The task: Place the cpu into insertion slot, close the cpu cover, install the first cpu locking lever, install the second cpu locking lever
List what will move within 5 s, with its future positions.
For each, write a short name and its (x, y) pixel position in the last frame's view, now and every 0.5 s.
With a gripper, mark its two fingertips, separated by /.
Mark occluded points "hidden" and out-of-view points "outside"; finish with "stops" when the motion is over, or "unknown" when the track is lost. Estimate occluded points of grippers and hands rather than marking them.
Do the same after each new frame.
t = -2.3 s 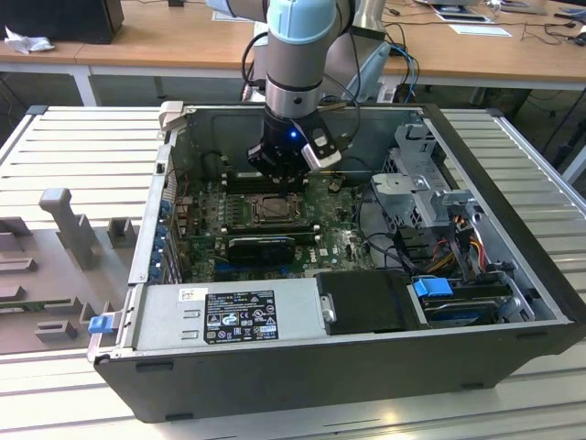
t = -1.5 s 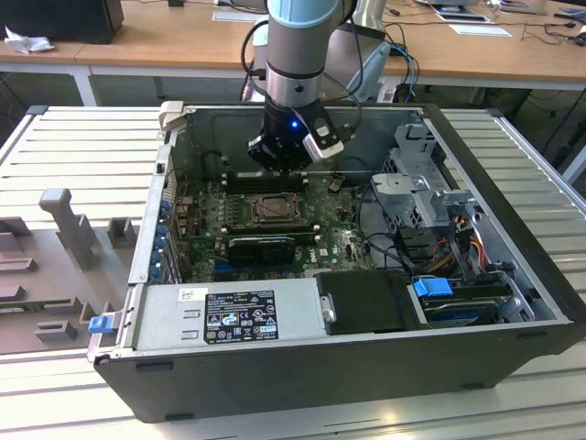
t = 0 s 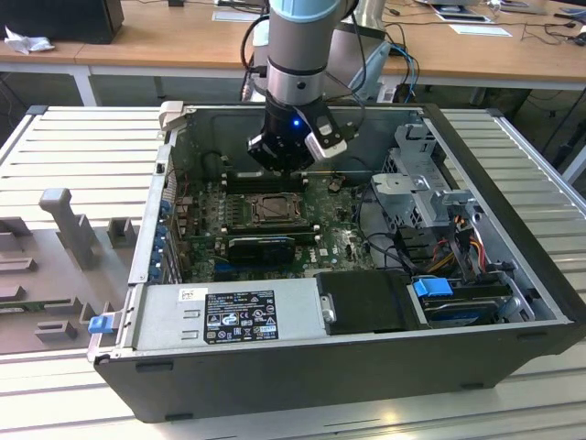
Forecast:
gripper: (284, 186)/(284, 186) (285, 177)/(285, 177) (286, 184)/(285, 184) (287, 198)/(287, 198) (288, 205)/(287, 205) (286, 209)/(285, 209) (280, 213)/(280, 213) (268, 219)/(268, 219) (262, 221)/(262, 221) (258, 222)/(258, 222) (255, 221)/(254, 221)

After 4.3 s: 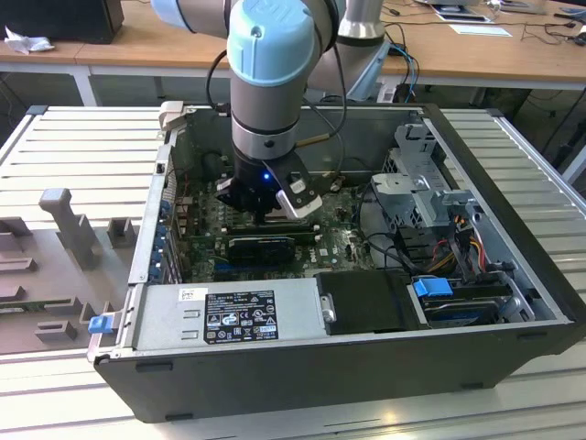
gripper: (259, 221)/(259, 221) (256, 221)/(256, 221) (254, 222)/(254, 222) (252, 222)/(252, 222) (252, 223)/(251, 223) (252, 224)/(251, 224) (252, 223)/(251, 224) (252, 223)/(251, 223) (250, 223)/(250, 223) (249, 222)/(249, 222) (249, 215)/(249, 215)

